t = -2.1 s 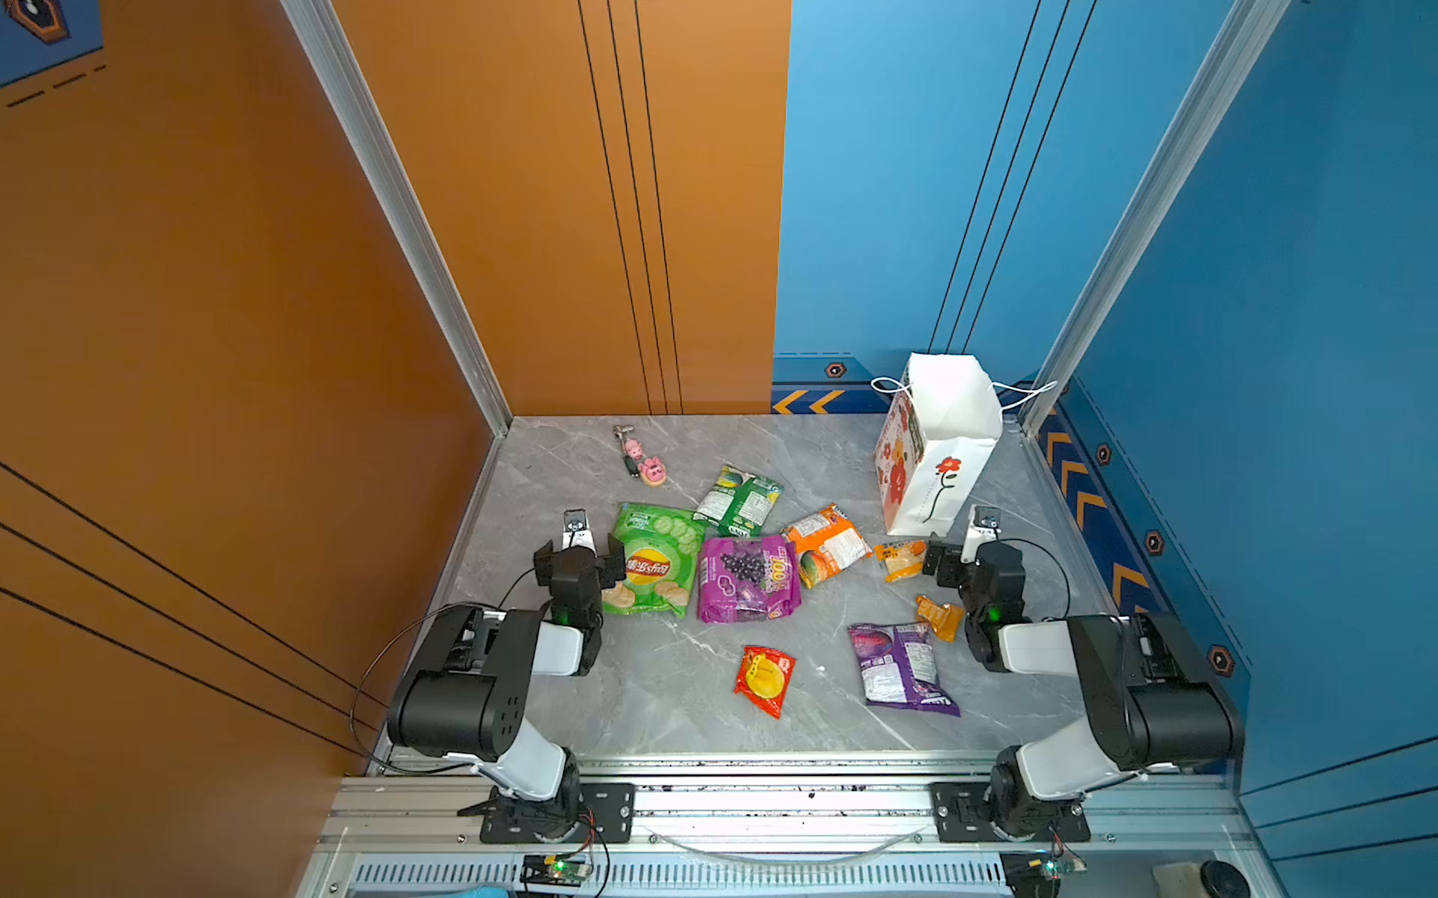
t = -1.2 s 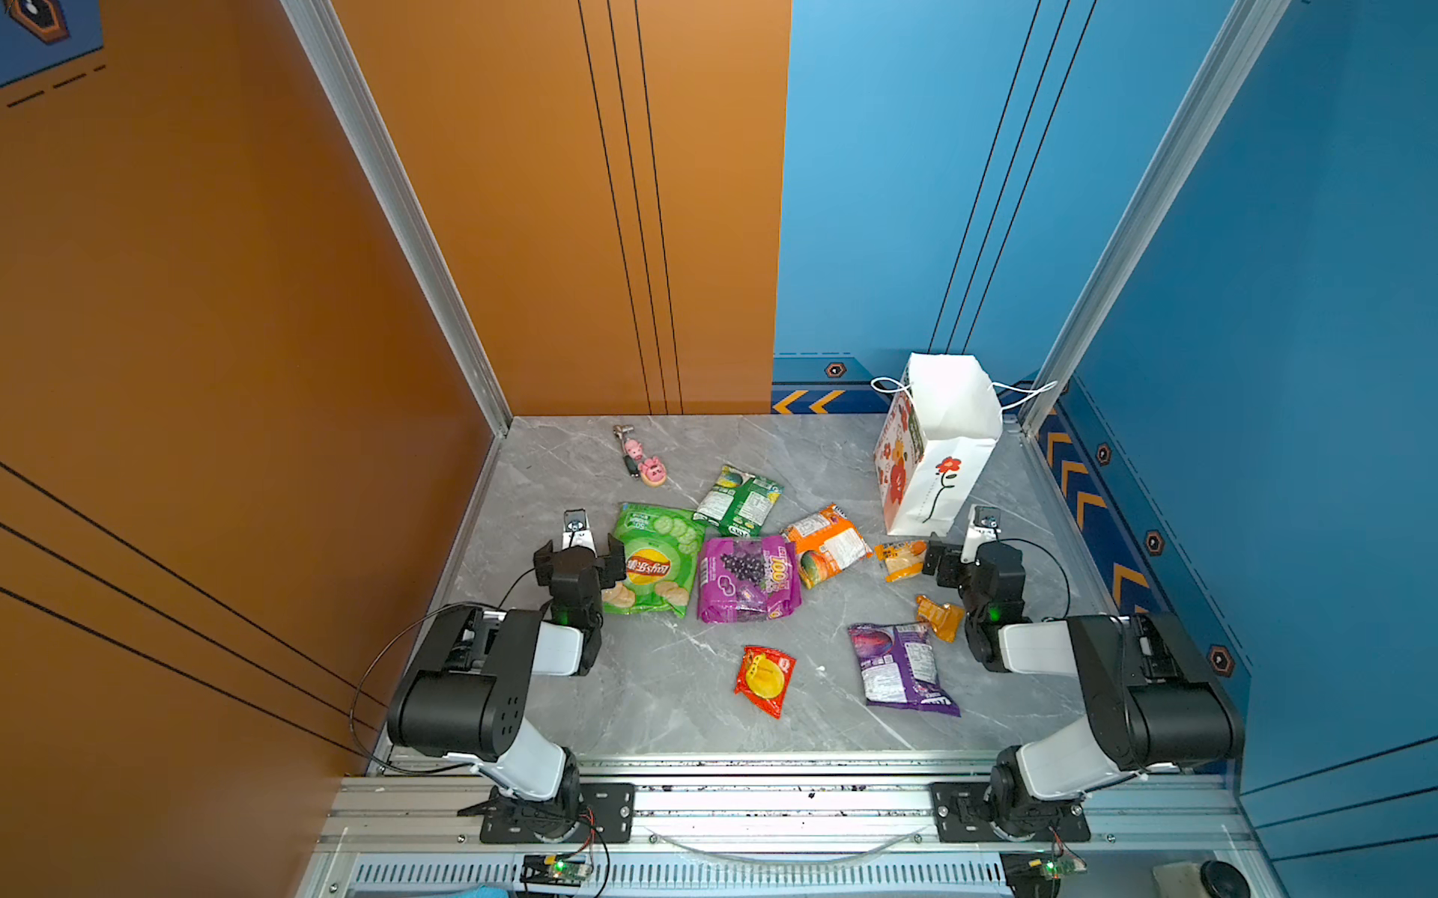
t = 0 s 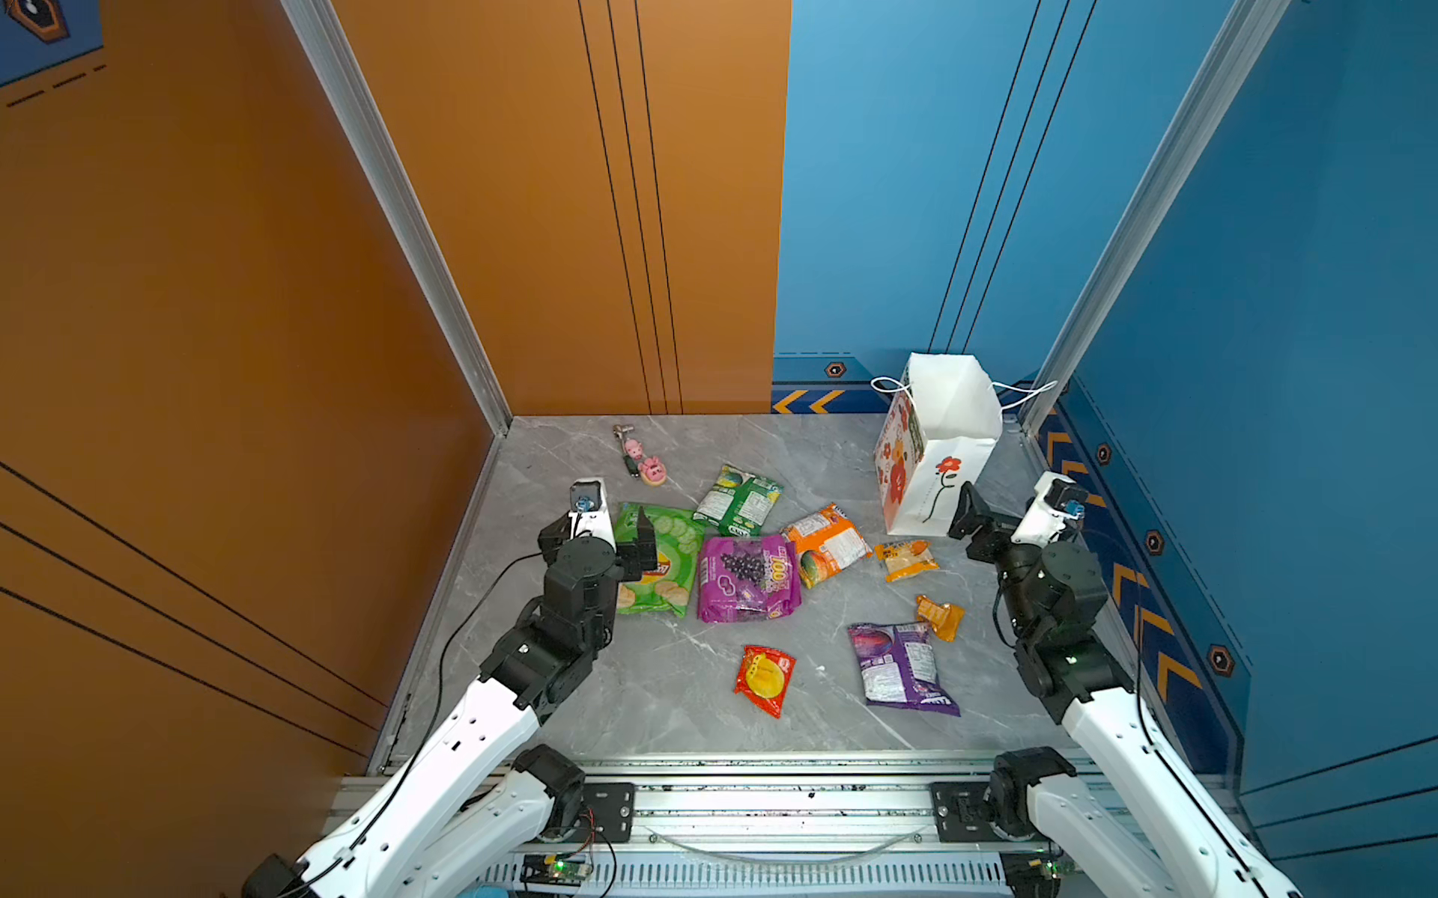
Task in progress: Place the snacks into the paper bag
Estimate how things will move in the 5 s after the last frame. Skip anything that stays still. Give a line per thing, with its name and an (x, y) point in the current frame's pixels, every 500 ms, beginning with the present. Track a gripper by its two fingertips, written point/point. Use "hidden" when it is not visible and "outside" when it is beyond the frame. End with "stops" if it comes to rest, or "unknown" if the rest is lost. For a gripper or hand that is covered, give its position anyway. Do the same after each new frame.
white paper bag with flower print: (937, 442) (937, 442) (937, 442) (937, 442) (937, 442) (947, 449) (973, 427) (943, 456) (980, 508) (1020, 573) (993, 575)
robot's left gripper: (574, 517)/(640, 513) (548, 590)/(600, 563) (619, 562)/(675, 557) stops
robot's right gripper: (966, 486)/(1027, 501) (979, 498)/(1023, 528) (982, 414)/(1040, 436) (984, 405)/(1029, 421) (981, 409)/(1008, 418) (994, 436)/(995, 436) (1030, 431)/(1031, 432) (1012, 464)/(1013, 465) (1054, 509)/(1055, 510) (1069, 579)/(1070, 579) (1019, 584)/(1020, 584)

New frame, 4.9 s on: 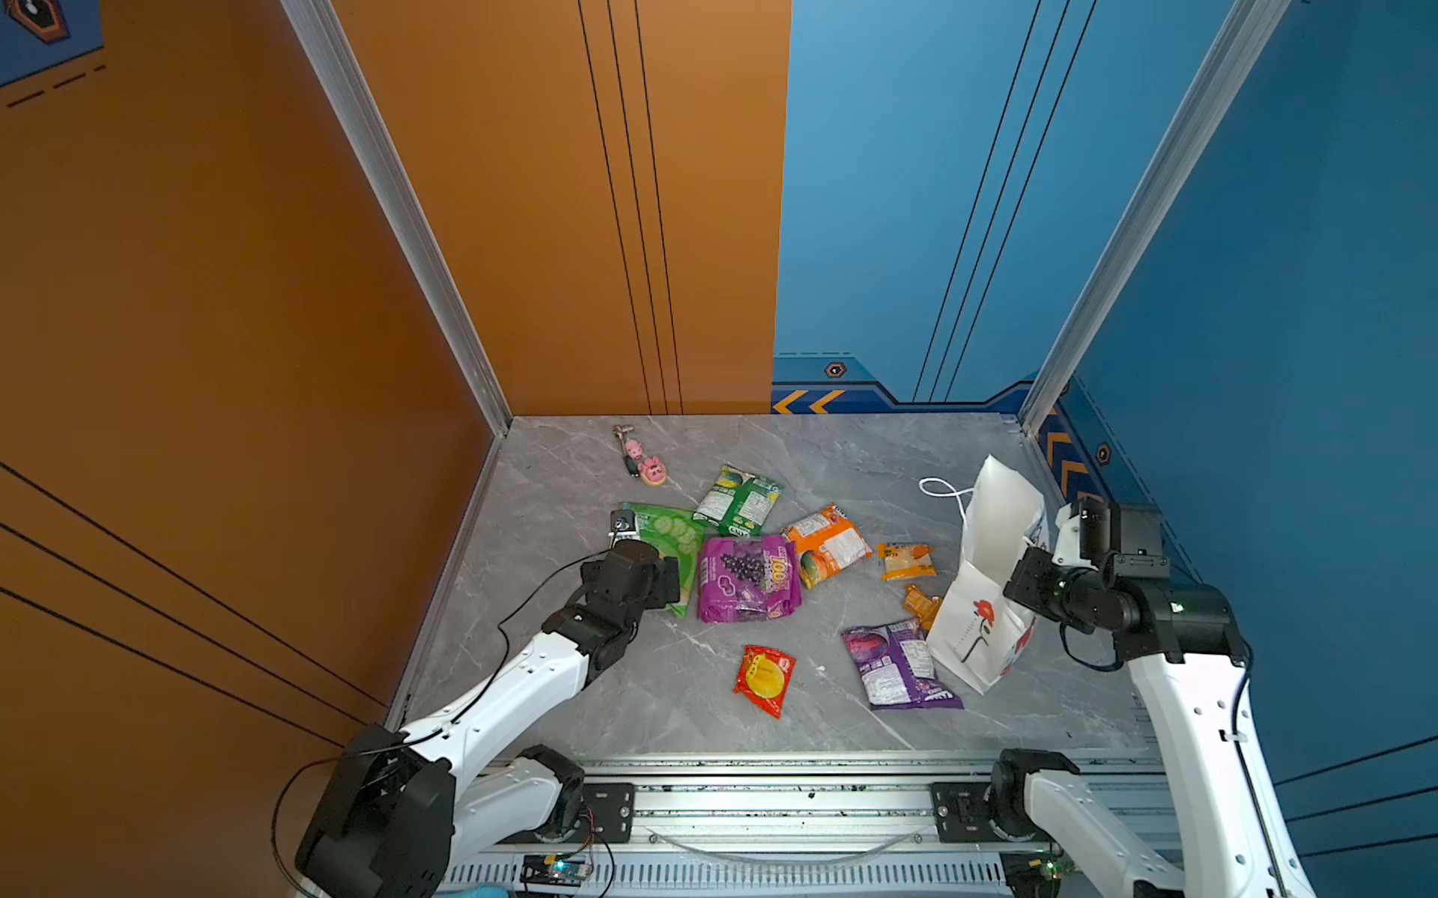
white paper bag with flower print: (991, 575) (998, 568) (997, 560) (992, 556) (990, 553) (982, 546) (966, 530) (942, 523) (915, 526) (889, 530) (873, 528)
green Lay's chip bag: (652, 559) (652, 559) (652, 559) (654, 550) (650, 542) (638, 550) (677, 533) (754, 503) (814, 495) (869, 486) (858, 476)
robot's left gripper: (611, 565)/(667, 562) (619, 550)/(676, 541) (589, 655)/(630, 611) (629, 607)/(647, 576) (632, 594)/(633, 593) (605, 554)/(606, 554) (648, 508)/(648, 508) (763, 469)/(764, 469) (824, 438)/(824, 438) (840, 436)/(840, 436) (842, 425)/(842, 425)
robot's right gripper: (1015, 581)/(1016, 582) (1047, 581)/(1048, 581) (1036, 571)/(1037, 571) (1030, 570)/(1031, 570) (1030, 566)/(1031, 567) (1023, 561)/(1024, 561) (1016, 533)/(1017, 533) (1000, 520)/(1001, 520) (969, 518)/(970, 519) (923, 513)/(924, 513) (903, 514)/(904, 514)

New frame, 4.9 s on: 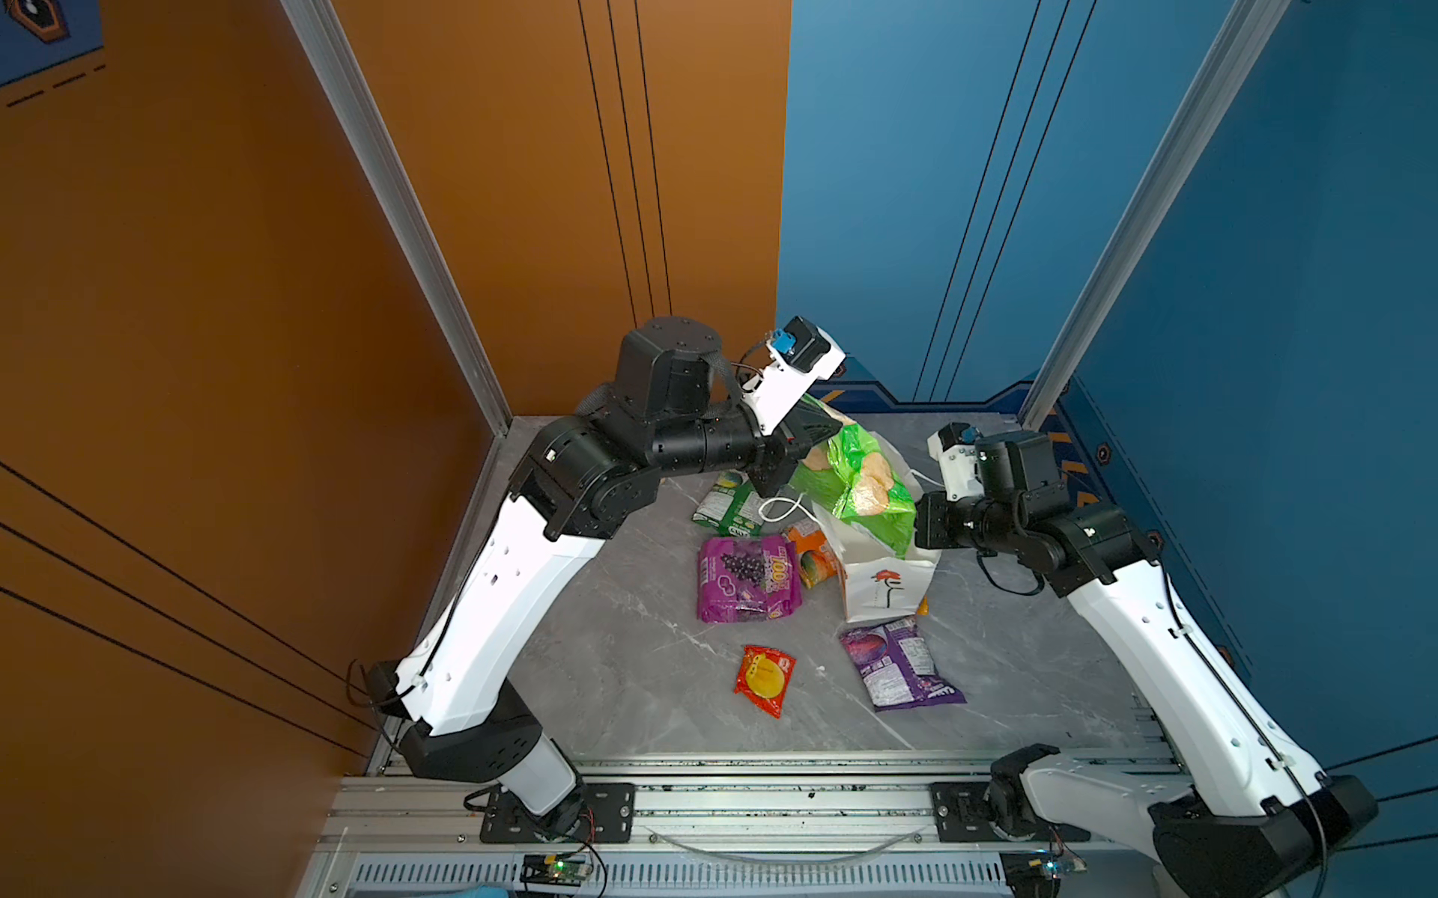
white paper bag with flower print: (876, 528) (858, 532) (854, 532) (864, 528) (871, 526) (870, 523) (870, 523) (873, 525) (921, 512) (964, 527) (1002, 546)
green Lay's chip bag: (858, 478) (856, 468) (835, 481) (827, 512) (831, 546) (839, 548) (842, 552) (852, 552) (889, 537) (931, 543) (970, 553)
robot's left gripper: (838, 427)/(838, 427) (836, 410)/(837, 411) (820, 424)/(821, 425) (815, 458)/(815, 459) (820, 503)/(820, 504) (821, 498)/(822, 498) (823, 510)/(825, 511) (814, 505)/(833, 512) (764, 489)/(804, 504) (722, 522)/(762, 526) (770, 551)/(811, 562)
robot's right gripper: (907, 514)/(908, 514) (892, 514)/(893, 514) (887, 514)/(888, 514) (895, 511)/(896, 510) (906, 508)/(907, 508) (903, 511)/(905, 511) (906, 509)/(908, 509) (913, 512)/(914, 512) (959, 501)/(961, 501) (1029, 521)/(1030, 521) (1047, 551)/(1048, 552)

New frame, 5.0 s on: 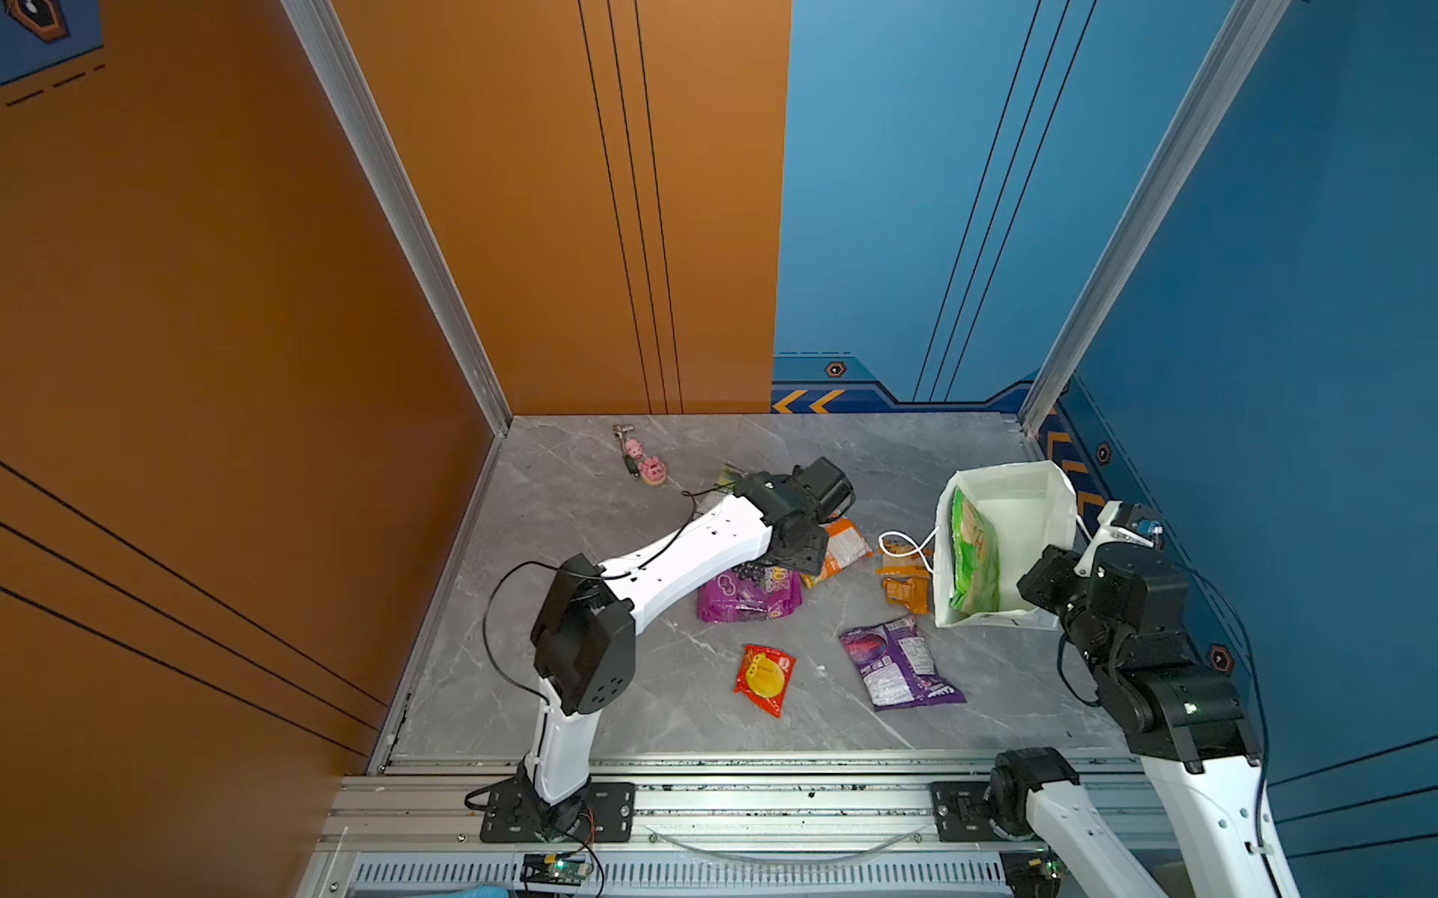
white paper bag with flower print: (1002, 546) (1002, 552) (1002, 552) (998, 550) (984, 543) (959, 543) (935, 550) (921, 548) (926, 551) (931, 554) (938, 556)
green Lay's chip bag: (971, 552) (964, 563) (964, 561) (964, 555) (966, 543) (948, 539) (917, 561) stops
magenta grape snack bag: (748, 577) (748, 577) (737, 577) (730, 577) (728, 581) (739, 561) (766, 492) (811, 453) (870, 473) (930, 492) (944, 502)
robot's left gripper: (767, 549)/(809, 559) (775, 573)/(810, 587) (770, 586)/(782, 591) (767, 591)/(767, 591) (751, 575)/(751, 575) (753, 554)/(754, 554) (757, 502)/(757, 502) (817, 450)/(817, 450) (903, 461)/(904, 461) (947, 484)/(947, 484) (969, 490)/(970, 490)
robot's right gripper: (1047, 551)/(1048, 551) (1046, 561)/(1047, 561) (1043, 561)/(1044, 561) (1038, 557)/(1039, 558) (1021, 554)/(1022, 554) (994, 539)/(995, 540) (964, 535)/(965, 535) (944, 529)/(945, 530) (923, 519)/(924, 519) (952, 517)/(953, 517) (970, 528)/(970, 528)

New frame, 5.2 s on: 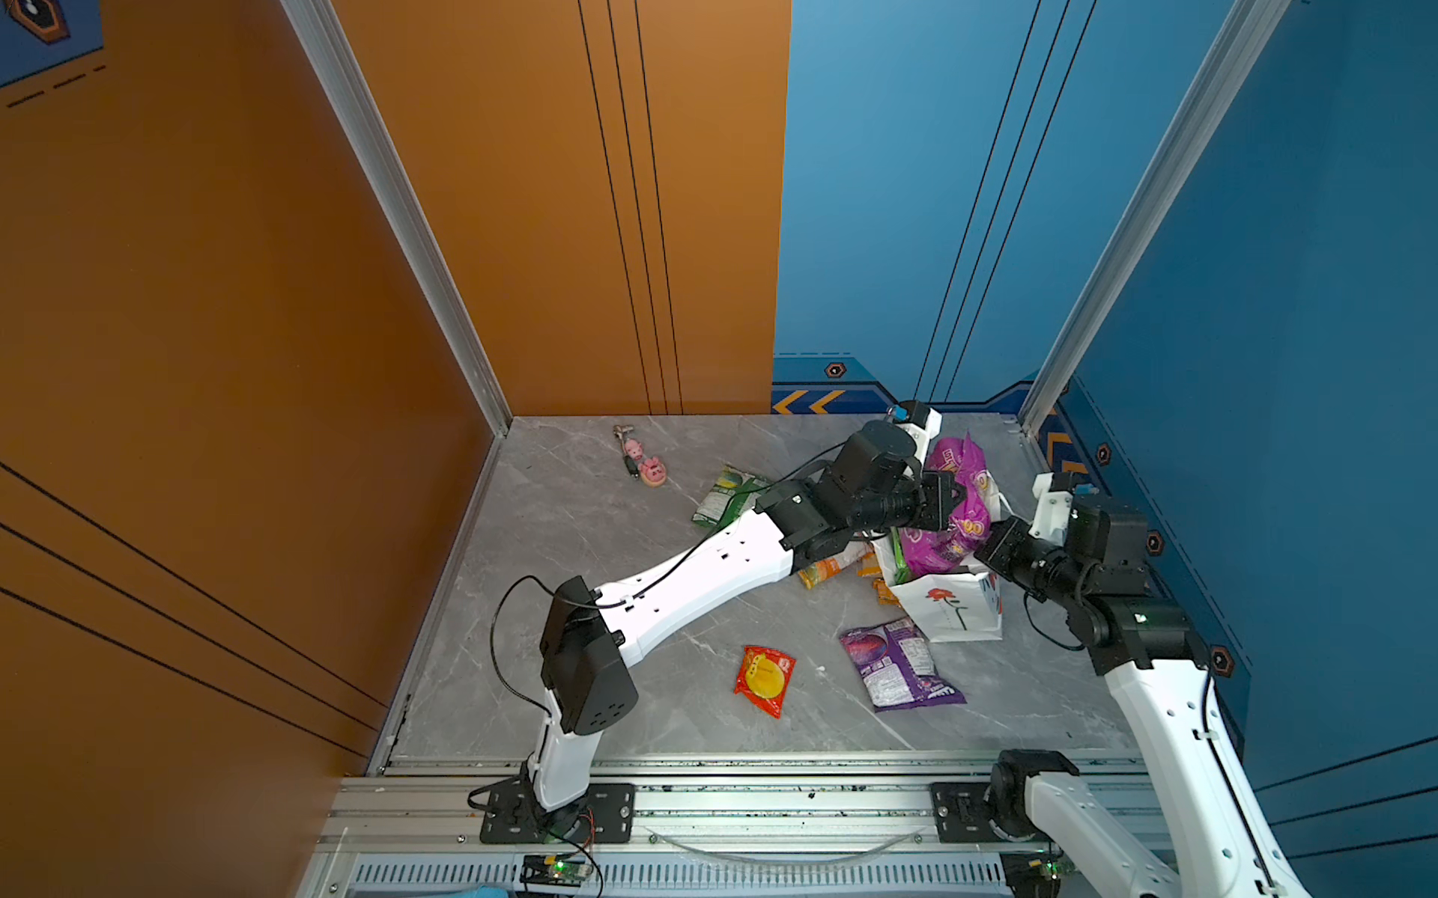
green Lay's chip bag: (908, 552) (910, 546) (910, 546) (910, 546) (910, 546) (910, 546) (913, 535) (917, 529) (917, 526) (920, 522) (929, 513)
magenta grape snack bag: (946, 505) (943, 515) (942, 523) (941, 532) (946, 535) (951, 544) (963, 555) (971, 554) (974, 552) (978, 552) (985, 550)
robot's left gripper: (965, 493)/(966, 493) (935, 519)/(935, 519) (929, 523)/(930, 523) (940, 531)/(940, 531) (943, 535)/(943, 535) (948, 547)/(949, 547) (918, 521)/(943, 527) (822, 508)/(851, 517) (679, 525)/(703, 514) (670, 541)/(693, 516) (693, 541)/(710, 517)

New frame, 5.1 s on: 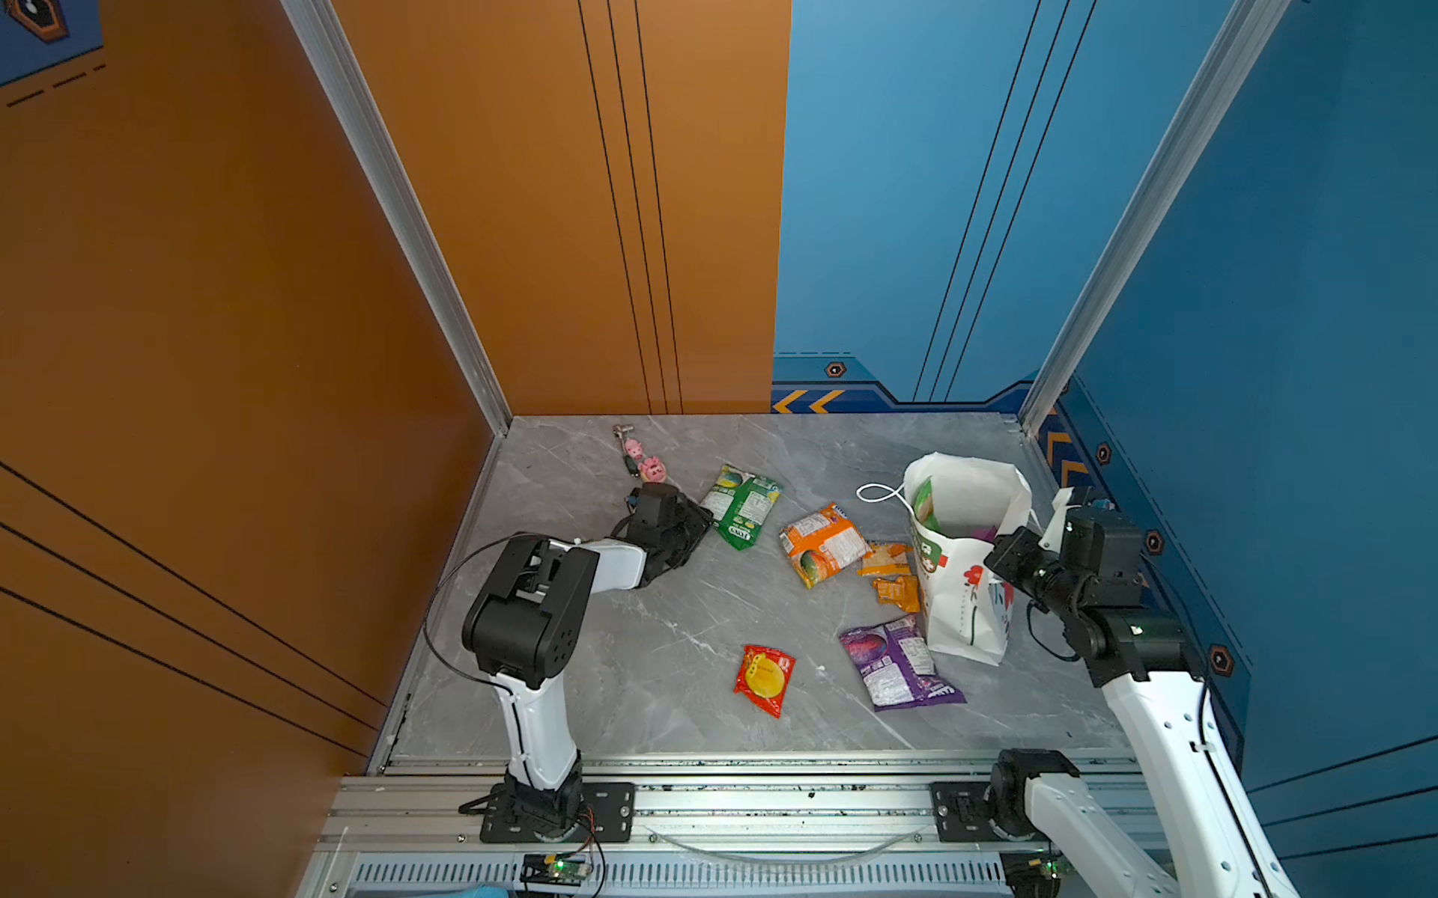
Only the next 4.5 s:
white paper bag with flower print: (968, 555) (968, 555) (968, 555) (967, 555) (964, 554) (959, 553) (942, 554) (925, 556) stops
green Lay's chip bag: (930, 512) (930, 512) (930, 512) (930, 512) (928, 512) (923, 512) (908, 517) (893, 530) (891, 547) (894, 557)
magenta grape snack bag: (986, 550) (986, 550) (986, 550) (986, 550) (984, 549) (977, 548) (962, 548) (946, 551) stops
green and white snack packet: (739, 505) (748, 501) (745, 507) (739, 527) (732, 549) (725, 564) (722, 552) (736, 496) (820, 480) (879, 508)
robot's left gripper: (696, 539)/(712, 515) (722, 521)/(730, 509) (722, 519)/(723, 517) (713, 535)/(715, 533) (709, 560)/(712, 559) (711, 560)/(714, 560) (719, 559)/(723, 560) (717, 500)/(721, 501) (813, 467)/(817, 468) (876, 501)/(880, 503)
robot's right gripper: (997, 541)/(997, 541) (997, 539)/(997, 540) (997, 539)/(998, 540) (997, 541)/(997, 542) (993, 542)/(994, 543) (987, 543)/(987, 544) (975, 544)/(976, 544) (955, 547)/(956, 547) stops

